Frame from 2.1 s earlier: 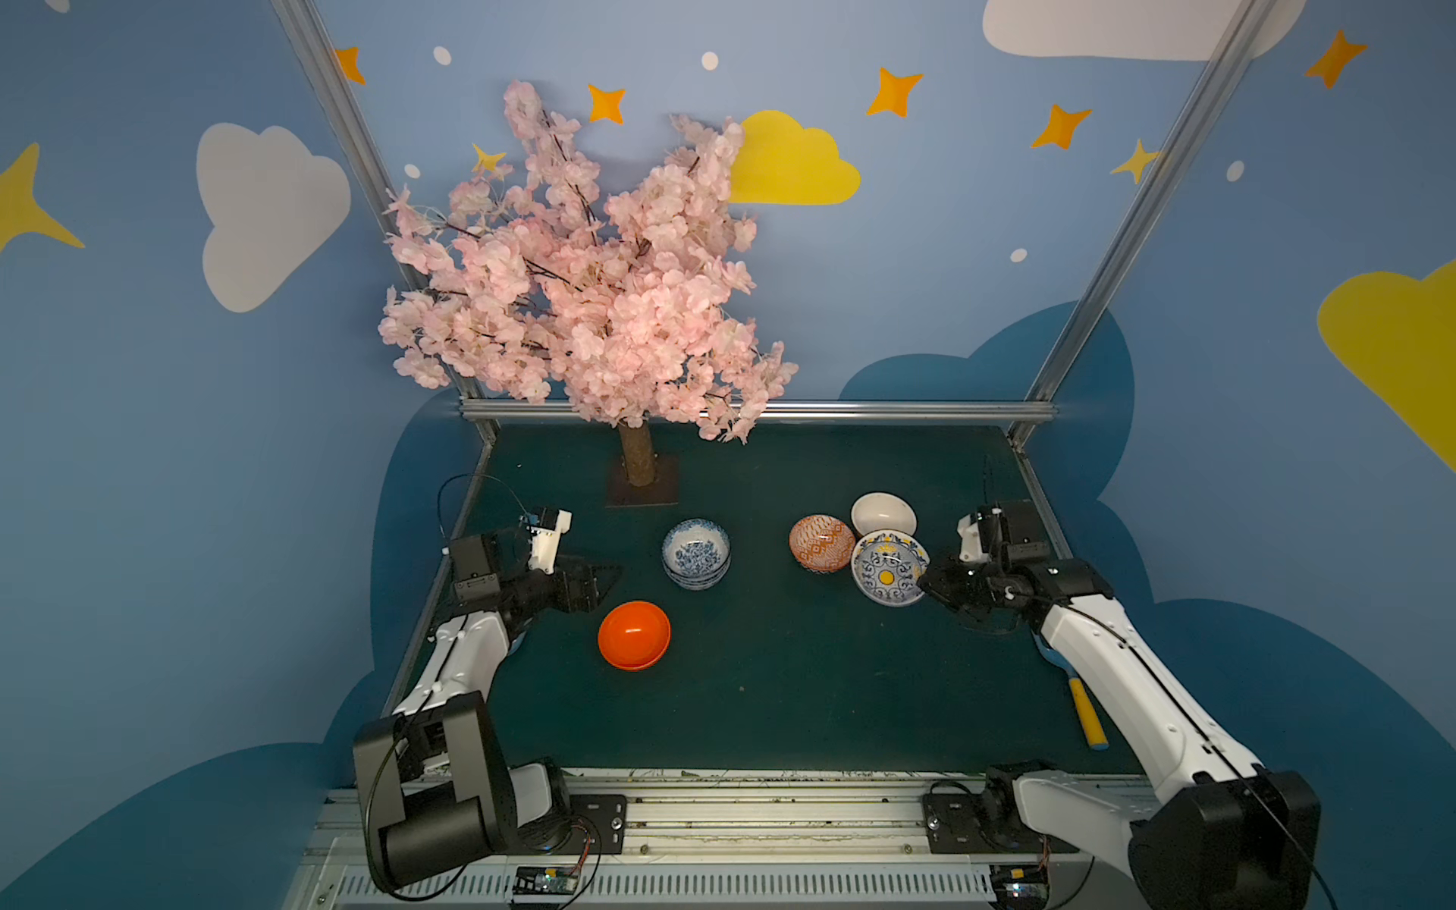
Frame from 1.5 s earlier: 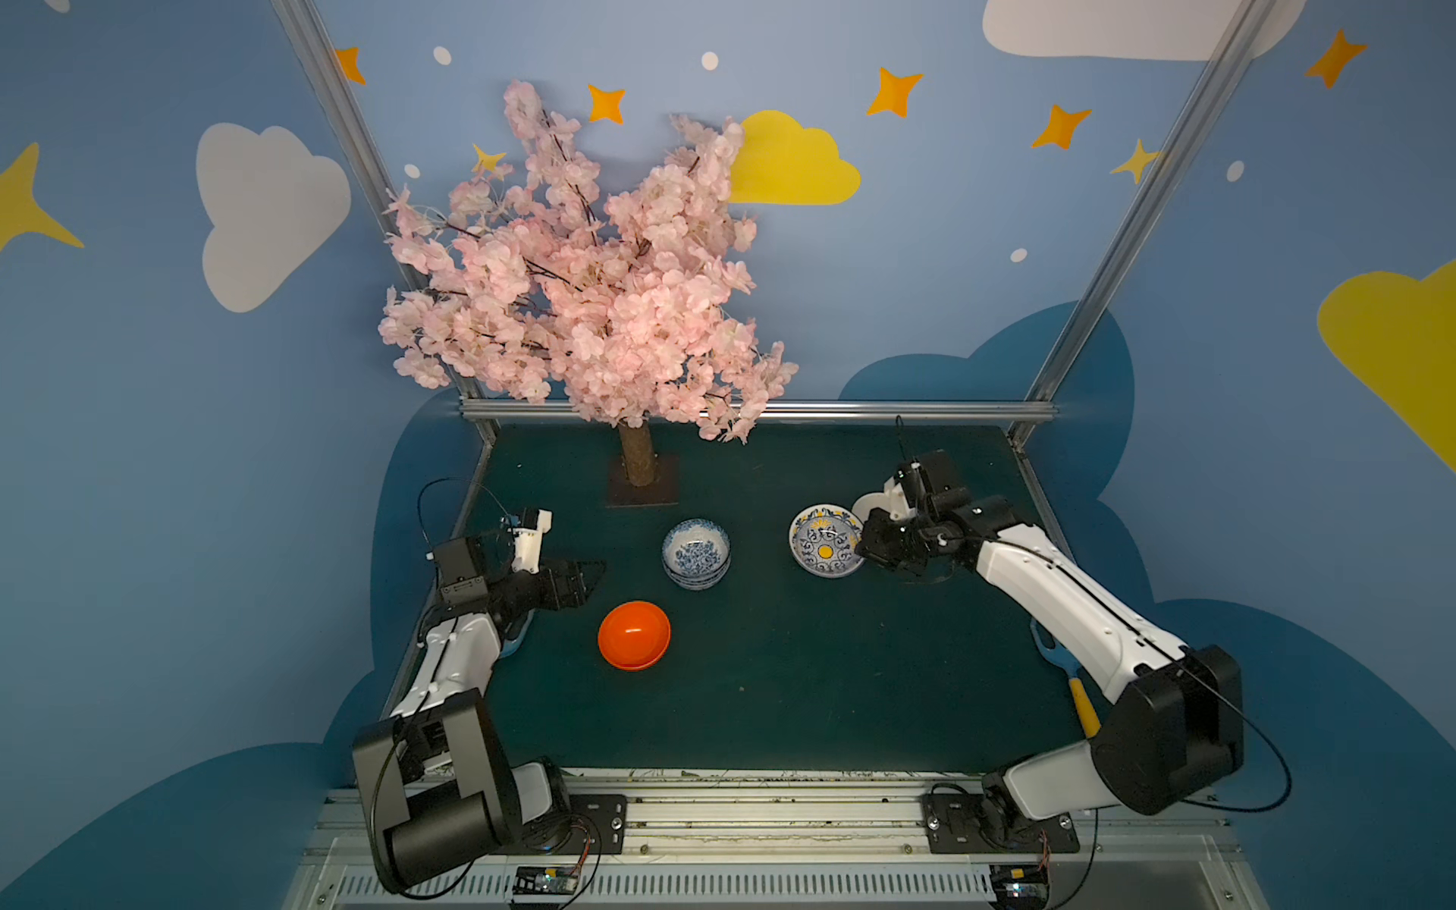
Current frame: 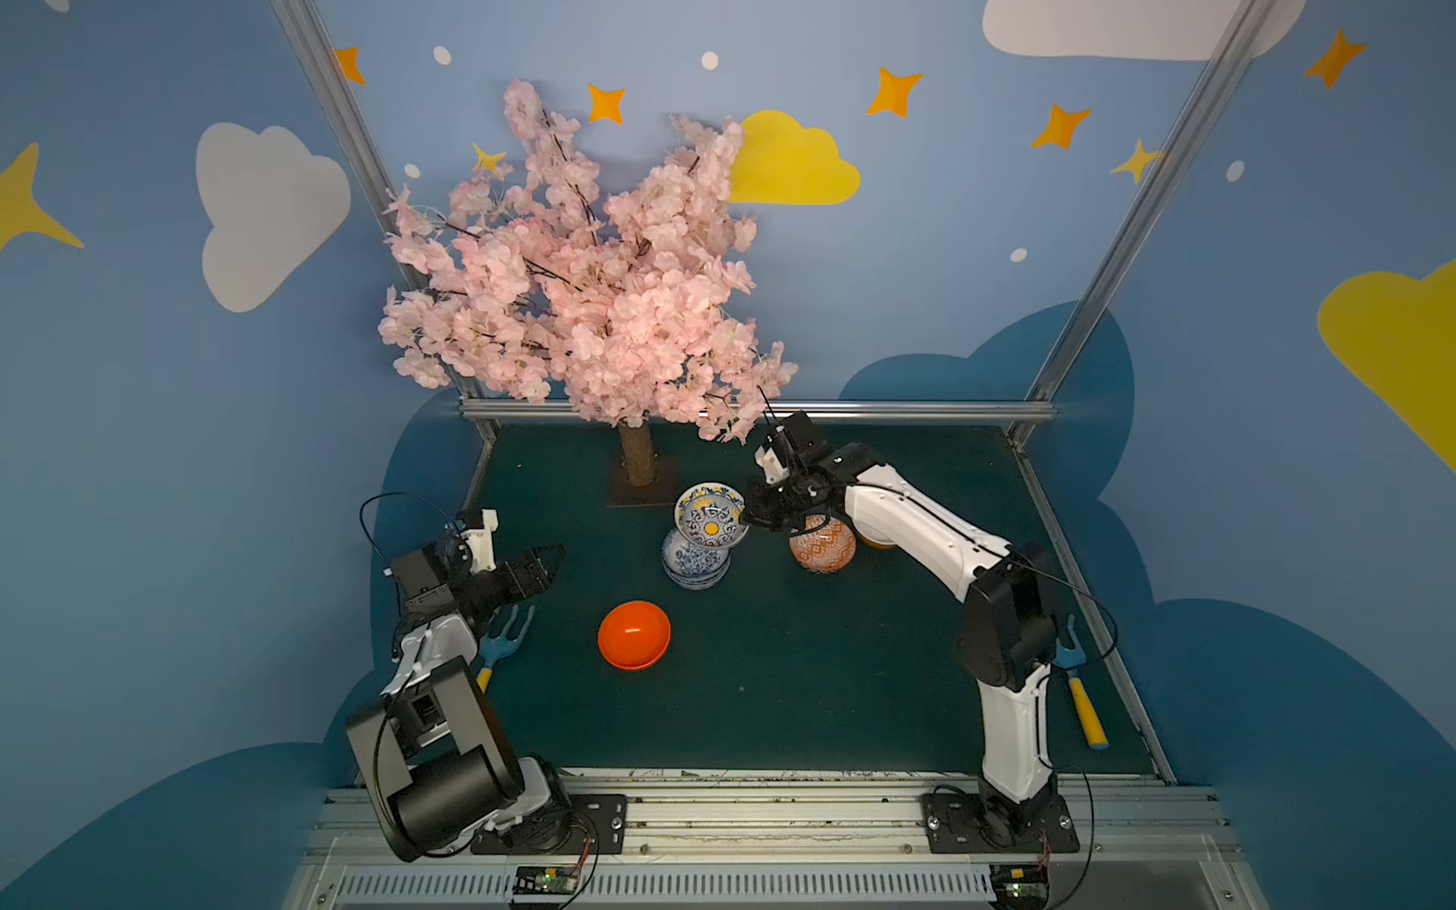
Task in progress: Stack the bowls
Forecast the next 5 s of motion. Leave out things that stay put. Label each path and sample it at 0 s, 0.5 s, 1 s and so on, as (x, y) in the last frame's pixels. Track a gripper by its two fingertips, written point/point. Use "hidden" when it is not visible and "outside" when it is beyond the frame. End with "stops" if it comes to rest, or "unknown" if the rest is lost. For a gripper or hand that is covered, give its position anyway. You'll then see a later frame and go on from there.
blue and yellow patterned bowl: (712, 516) (706, 525) (701, 533) (698, 540) stops
left gripper: (564, 546)/(557, 562) (582, 551)/(575, 566) (600, 555)/(593, 570) stops
right gripper: (739, 516)/(744, 523) (733, 522)/(738, 529) (726, 528)/(733, 535) (723, 532)/(730, 539) (723, 532)/(729, 539) (721, 531)/(729, 539) (723, 527)/(732, 539) (725, 528)/(733, 545) (712, 531)/(720, 550) (690, 533)/(698, 554) (667, 534)/(676, 557)

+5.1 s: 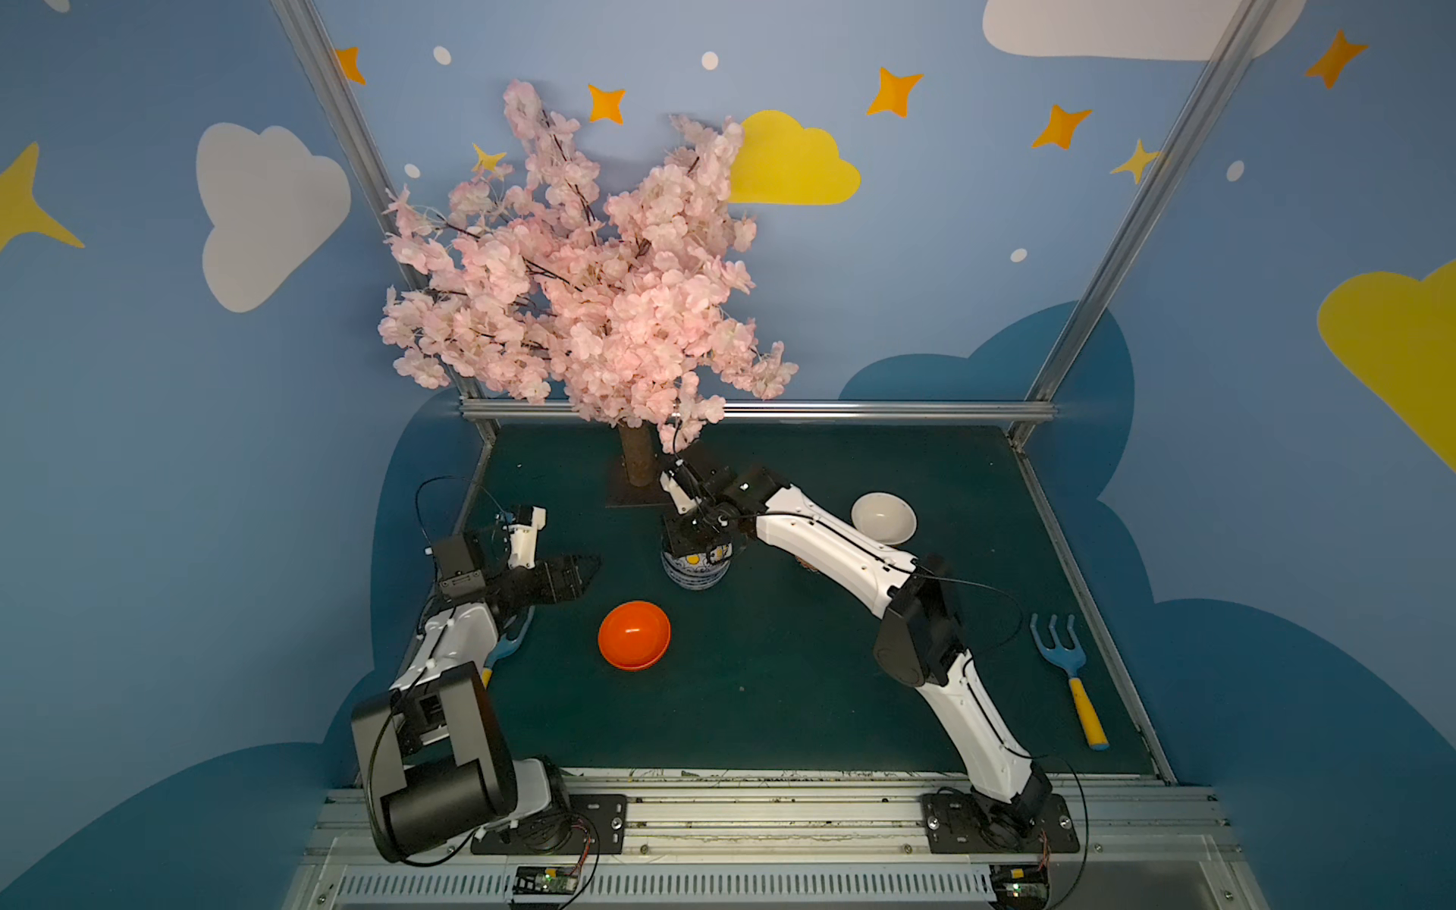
right gripper: (664, 535)/(673, 557) (663, 537)/(672, 559) (662, 540)/(672, 561) (694, 539)/(703, 559) (753, 535)/(763, 553) (815, 547)/(826, 563) (851, 548)/(860, 566) (845, 548)/(856, 568) (841, 546)/(852, 563) stops

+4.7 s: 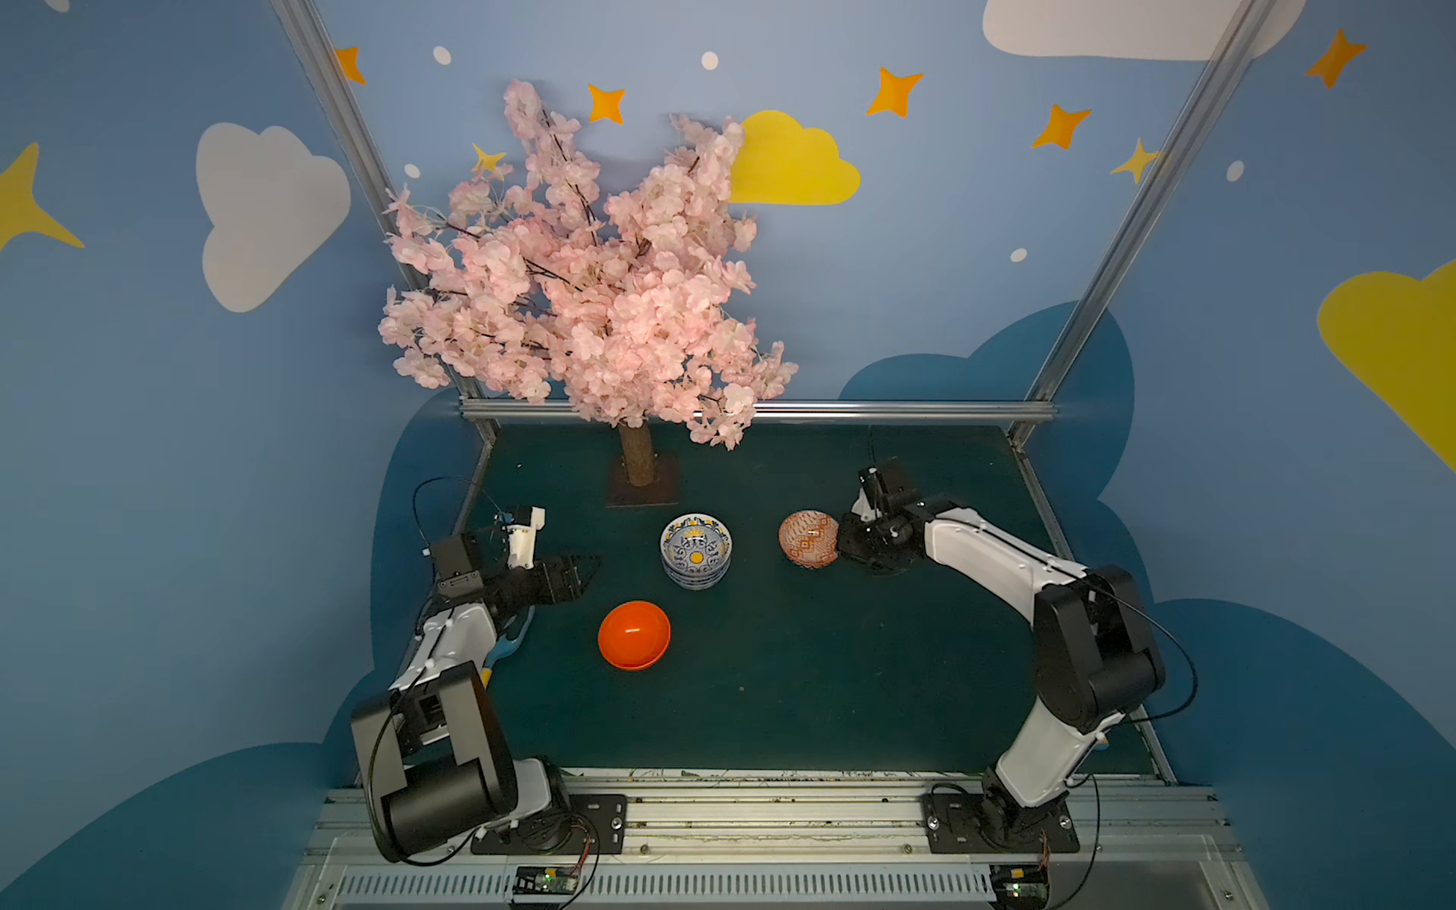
red and white patterned bowl: (810, 539) (814, 541) (805, 547) (804, 552) (805, 556) (805, 560) stops
right gripper: (835, 541)/(844, 557) (830, 551)/(840, 564) (825, 552)/(834, 564) (824, 555)/(833, 567) (824, 559)/(833, 572) (824, 562)/(833, 576) (819, 565)/(828, 579) (815, 569)/(823, 580) stops

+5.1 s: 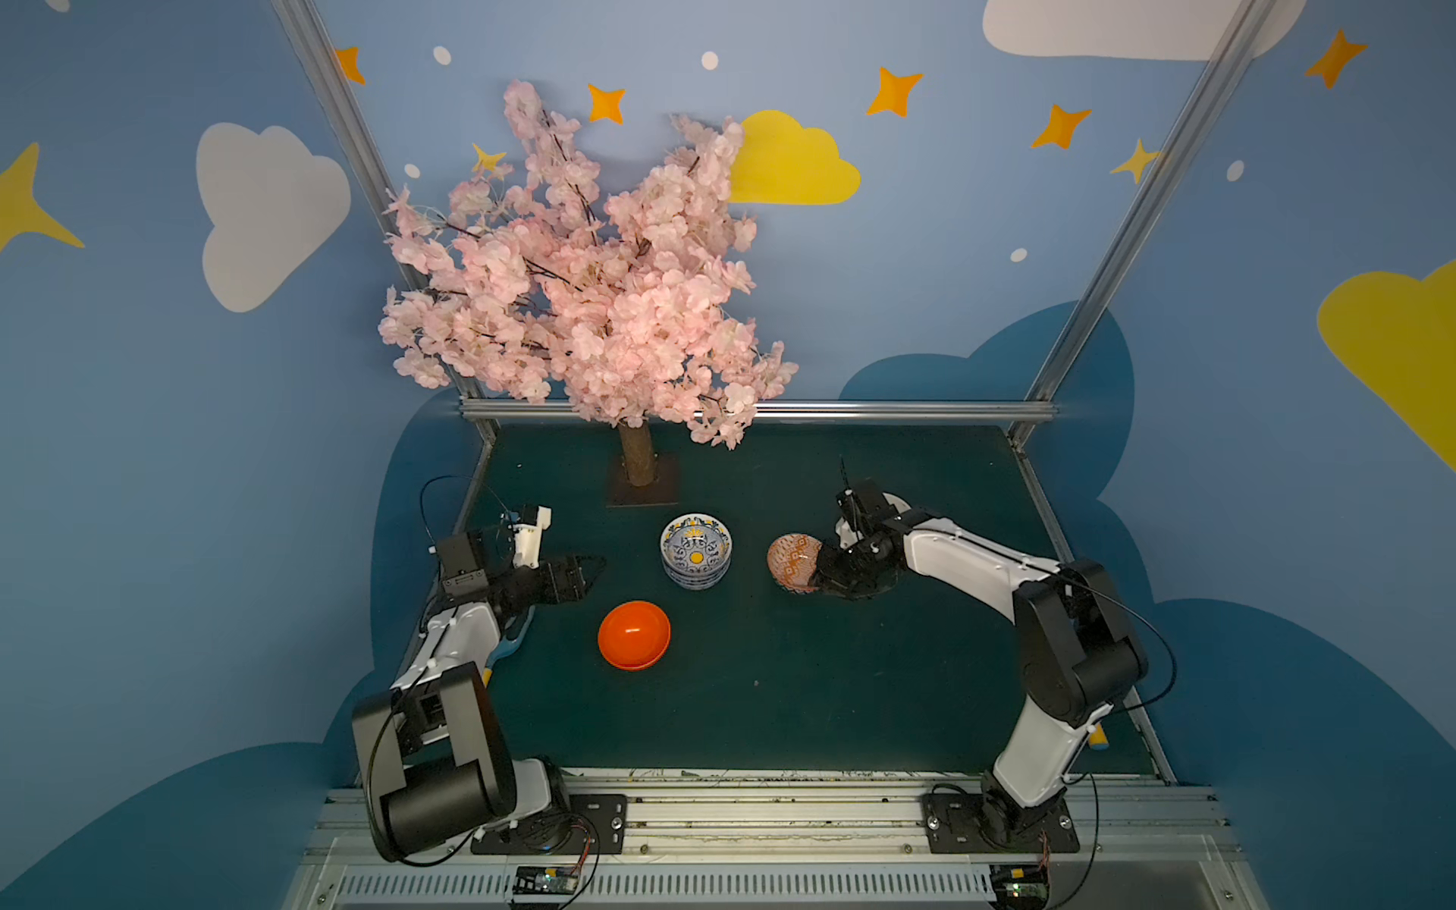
orange bowl: (635, 635) (635, 635) (635, 635) (635, 635) (635, 635) (635, 635) (637, 642) (642, 644) (667, 629) (706, 598) (746, 570)
left gripper: (605, 557)/(598, 571) (594, 554)/(587, 569) (581, 551)/(576, 565) (574, 549)/(568, 562) (573, 548)/(567, 562) (573, 548)/(567, 562) (573, 548)/(567, 562) (579, 548)/(572, 564) (594, 550)/(587, 566) (610, 555)/(603, 571) (625, 565)/(617, 580)
right gripper: (808, 578)/(819, 589) (796, 570)/(808, 583) (749, 572)/(759, 589) (682, 597)/(691, 619) (658, 612)/(669, 633) (650, 620)/(663, 640) (654, 634)/(662, 645) (662, 637)/(669, 646) (690, 626)/(697, 634) (733, 599)/(739, 607) (772, 573)/(779, 582)

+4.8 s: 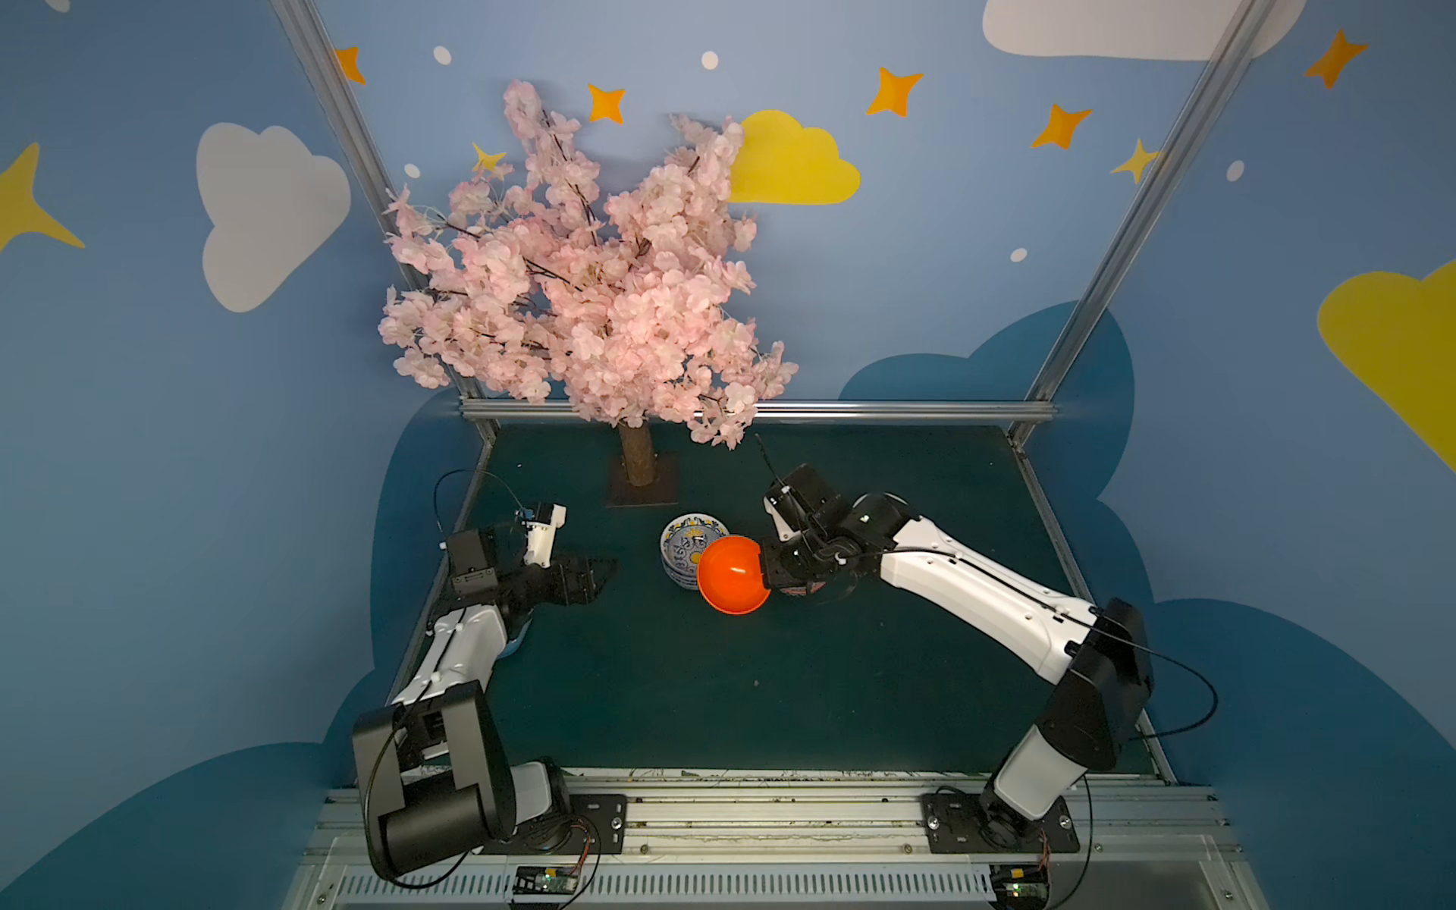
orange bowl: (735, 576) (763, 562) (791, 549) (800, 553) stops
left gripper: (619, 560)/(612, 576) (633, 572)/(625, 586) (648, 584)/(639, 596) (662, 596)/(652, 609) stops
right gripper: (762, 578)/(769, 587) (788, 565)/(795, 574) (814, 553)/(821, 560) (823, 554)/(829, 561) (822, 553)/(828, 560) (821, 553)/(828, 560) (818, 553)/(826, 560) (817, 551)/(828, 563) stops

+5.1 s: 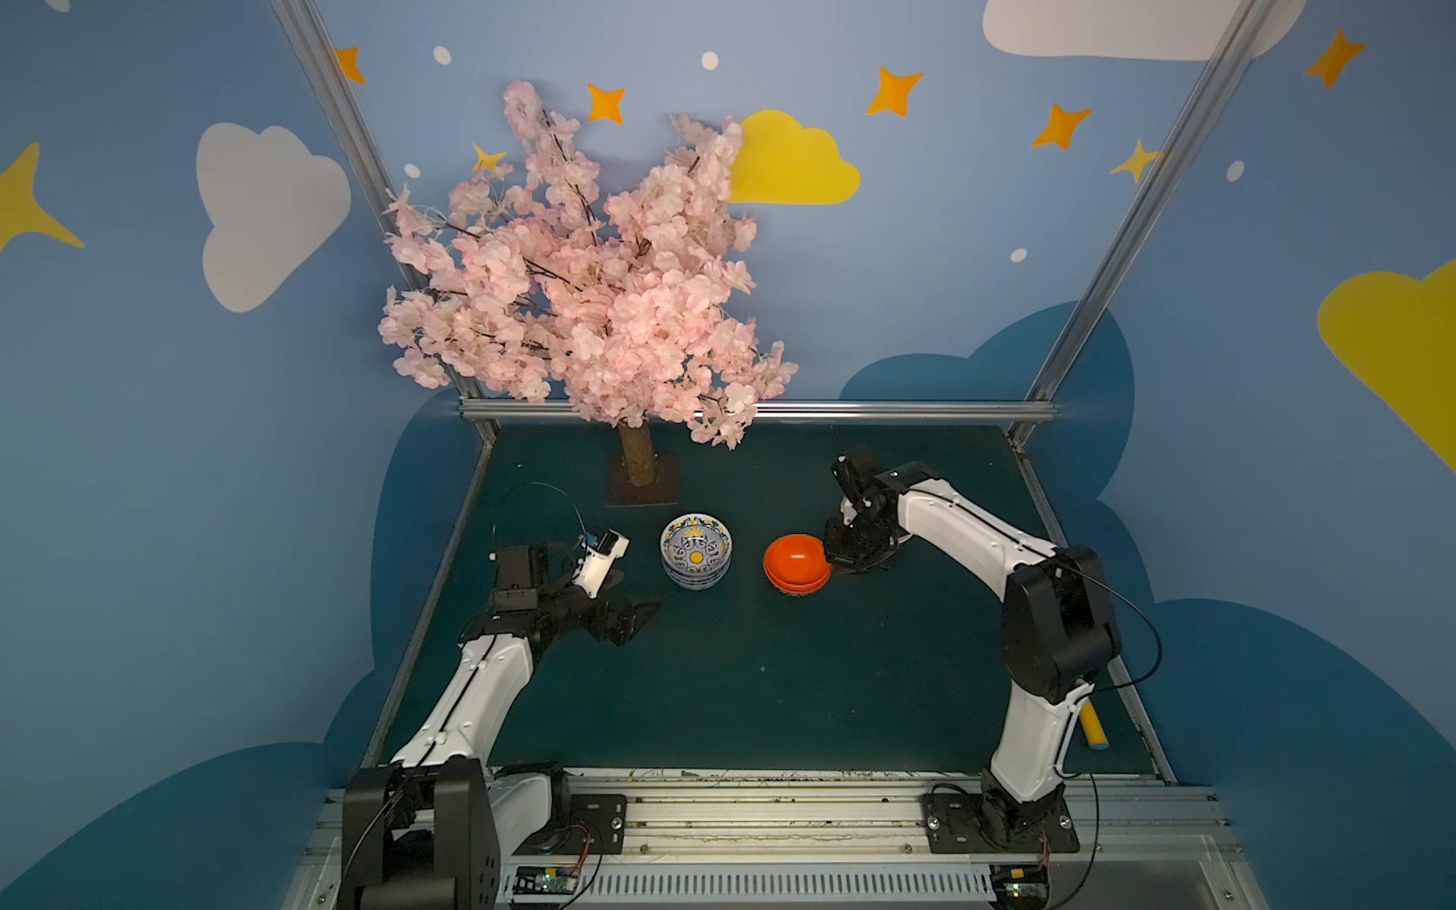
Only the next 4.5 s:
white bowl: (883, 521) (883, 521) (883, 521) (883, 521) (883, 521) (883, 521) (883, 523) (884, 514) (869, 514) (843, 527)
right gripper: (824, 546)/(837, 569) (871, 539)/(883, 560) (919, 532)/(935, 555) (908, 523)/(924, 544) (900, 521)/(916, 540) (899, 521)/(911, 536) (899, 521)/(908, 531) (901, 514)/(908, 523) (886, 517)/(893, 526) (864, 530)/(871, 539)

